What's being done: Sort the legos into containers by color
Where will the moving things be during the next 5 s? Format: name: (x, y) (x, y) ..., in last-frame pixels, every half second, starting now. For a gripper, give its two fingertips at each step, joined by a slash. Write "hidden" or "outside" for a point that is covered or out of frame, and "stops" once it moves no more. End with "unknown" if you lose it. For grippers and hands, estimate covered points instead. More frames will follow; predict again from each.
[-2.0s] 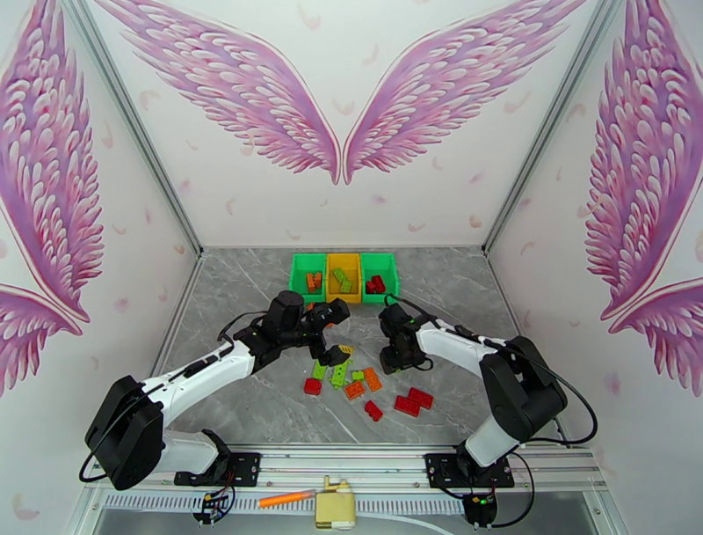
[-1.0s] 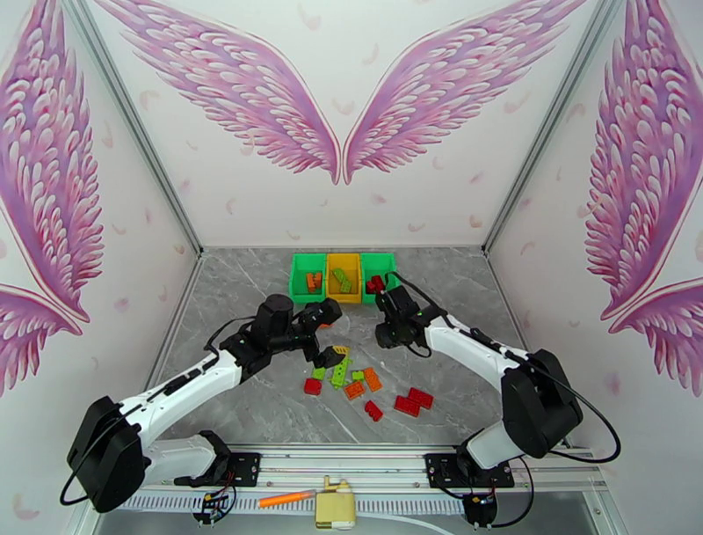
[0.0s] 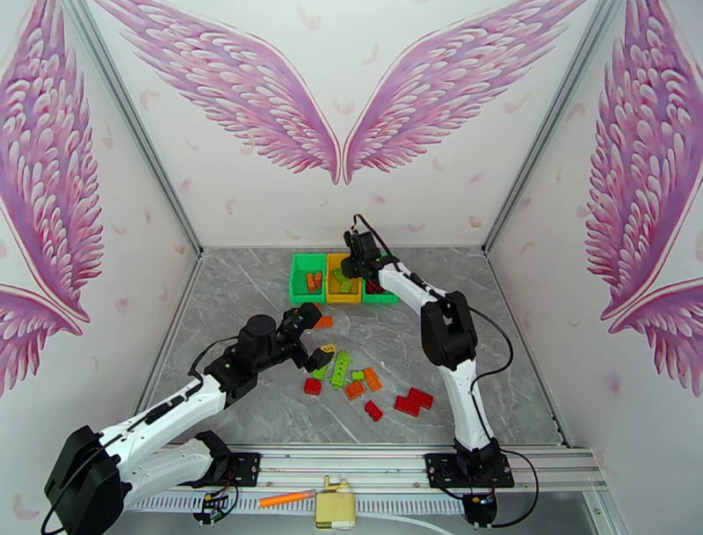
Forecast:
left gripper: (333, 349)/(314, 314) (332, 341)/(312, 310) (327, 317)/(303, 307) (333, 321)/(310, 314) (337, 325)/(316, 319) (334, 325)/(320, 320) (332, 325)/(321, 319) (332, 314)/(321, 308) (320, 292)/(309, 286) (315, 275)/(304, 271) (313, 271)/(297, 268)
right gripper: (345, 272)/(356, 267) (341, 272)/(360, 266) (345, 273)/(368, 266) (356, 296)/(378, 285) (365, 314)/(387, 301) (364, 314)/(387, 301) (363, 314)/(386, 301) (359, 314)/(383, 301) (347, 316)/(371, 302) (346, 316)/(370, 302) (340, 315)/(364, 301)

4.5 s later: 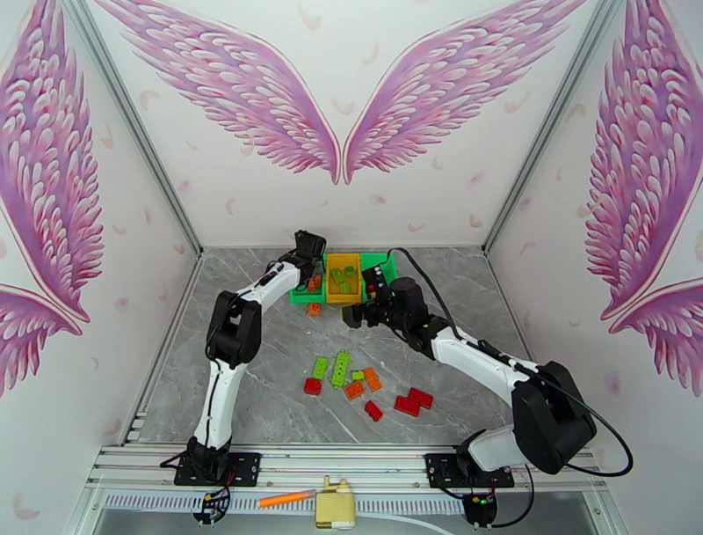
left gripper: (315, 275)/(304, 271) (313, 271)/(297, 268) (311, 266)/(290, 265) (297, 271)/(275, 270) (283, 277)/(259, 274) (271, 281)/(247, 277) (273, 284)/(248, 280) (280, 299)/(255, 296) (290, 310)/(265, 306) (295, 314)/(270, 308) (296, 314)/(271, 309)
right gripper: (346, 316)/(370, 302) (340, 315)/(364, 301) (334, 314)/(357, 299) (323, 313)/(345, 302) (312, 312)/(333, 304) (304, 312)/(322, 306) (309, 312)/(321, 307) (314, 312)/(326, 308) (313, 291)/(325, 286) (308, 276)/(320, 272) (305, 279)/(319, 274)

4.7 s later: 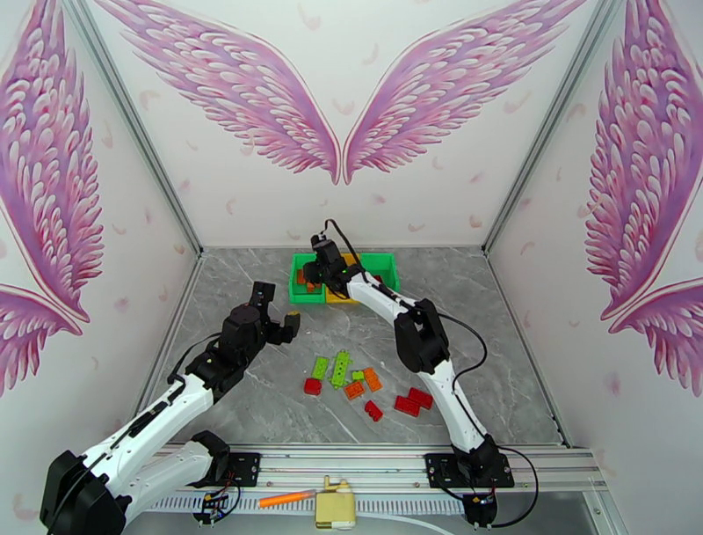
left gripper: (295, 314)/(270, 308) (297, 314)/(271, 309) (301, 317)/(275, 309) (319, 334)/(298, 311) (339, 360)/(327, 325) (343, 376)/(335, 338) (343, 379)/(335, 341) (343, 384)/(335, 346) (340, 388)/(334, 352) (342, 371)/(330, 338) (341, 347)/(322, 321)
right gripper: (306, 276)/(319, 272) (303, 281)/(320, 275) (308, 290)/(329, 283) (348, 324)/(370, 315) (389, 364)/(410, 353) (406, 391)/(426, 383) (404, 387)/(420, 384) (397, 367)/(411, 363) (381, 312)/(395, 308) (373, 276)/(386, 272) (370, 265)/(386, 262)

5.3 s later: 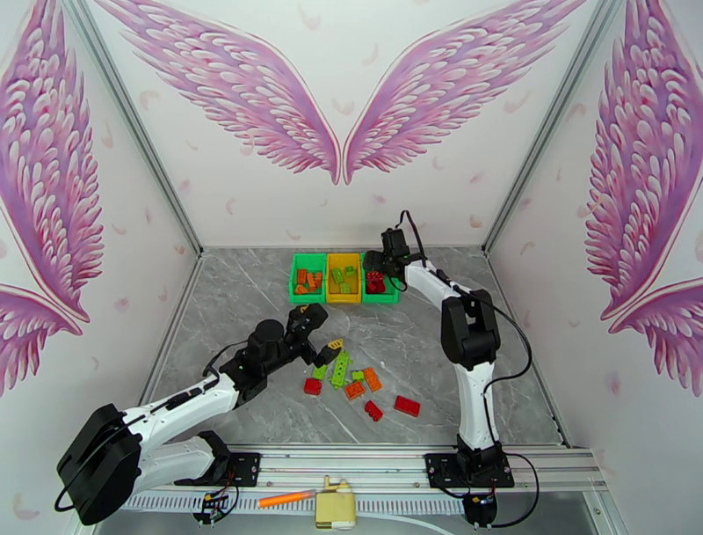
left gripper: (341, 343)/(320, 319) (332, 335)/(311, 316) (332, 356)/(312, 343) (330, 371)/(311, 362) (326, 372)/(313, 366) (325, 371)/(314, 367) (330, 340)/(319, 336) (332, 292)/(321, 287) (342, 285)/(327, 281) (352, 278)/(333, 275) (350, 274)/(327, 272)
right gripper: (367, 264)/(388, 261) (375, 271)/(399, 266) (375, 287)/(400, 281) (376, 299)/(401, 291) (376, 303)/(401, 295) (376, 305)/(401, 296) (370, 309)/(394, 299) (364, 317)/(389, 305) (364, 318)/(389, 306) (364, 319)/(390, 307) (359, 331)/(381, 316)

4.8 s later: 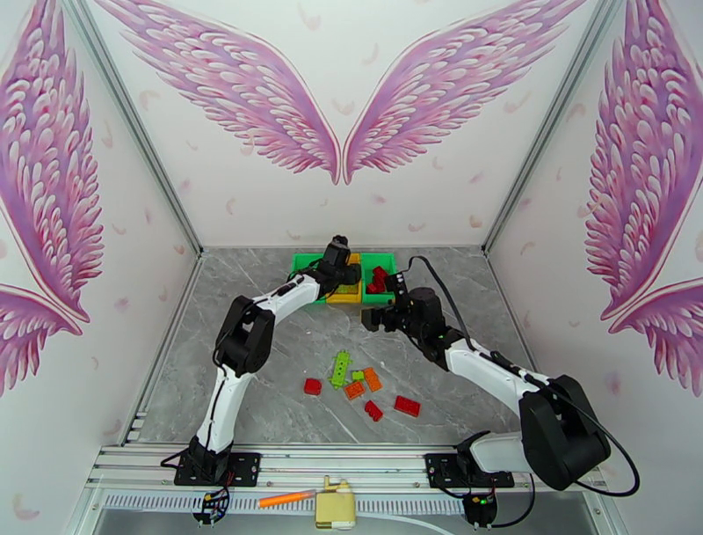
long green lego plate: (341, 369) hidden hidden hidden hidden (343, 350) (343, 350) (343, 350) hidden hidden hidden
left gripper: (358, 274)/(336, 272) (337, 274)/(314, 272) (315, 274)/(291, 273) (309, 276)/(284, 274) (306, 277)/(282, 275) (304, 279)/(280, 277) (302, 280)/(279, 279) (301, 287)/(277, 285) (305, 307)/(280, 303) (314, 333)/(289, 326) (319, 352)/(295, 343)
right gripper: (365, 319)/(390, 307) (350, 349)/(367, 330) (336, 379)/(344, 352) (331, 375)/(343, 353) (329, 361)/(348, 348) (330, 354)/(350, 345) (335, 354)/(348, 347) (336, 346)/(349, 338) (338, 312)/(351, 304) (339, 282)/(354, 275) (339, 286)/(357, 276)

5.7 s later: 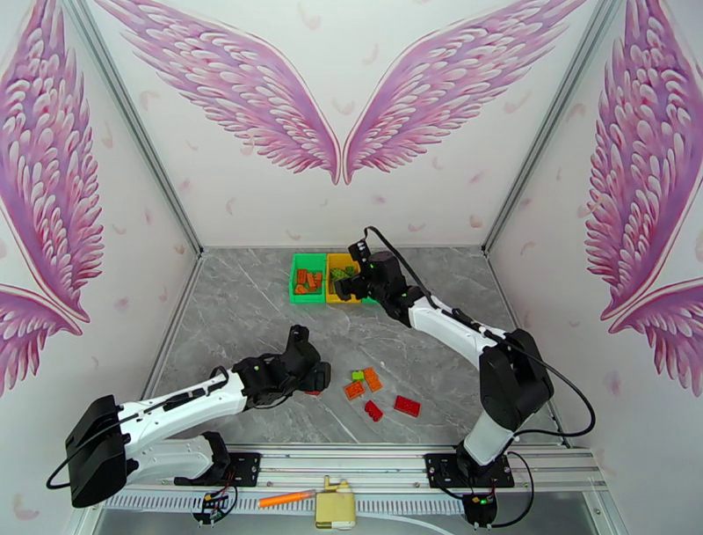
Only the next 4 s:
square red lego brick: (313, 386) hidden hidden hidden hidden hidden hidden (383, 283) (383, 283)
left gripper: (325, 380)/(303, 368) (325, 402)/(304, 385) (321, 394)/(308, 383) (327, 375)/(315, 365) (341, 324)/(330, 315) (362, 285)/(351, 278) (378, 273)/(367, 266) (380, 273)/(362, 263) (352, 271)/(330, 265)
right gripper: (339, 291)/(361, 279) (339, 296)/(361, 283) (341, 295)/(362, 283) (351, 301)/(373, 287) (368, 308)/(391, 293) (381, 311)/(407, 298) (386, 312)/(412, 298) (386, 313)/(411, 298) (382, 331)/(406, 318)

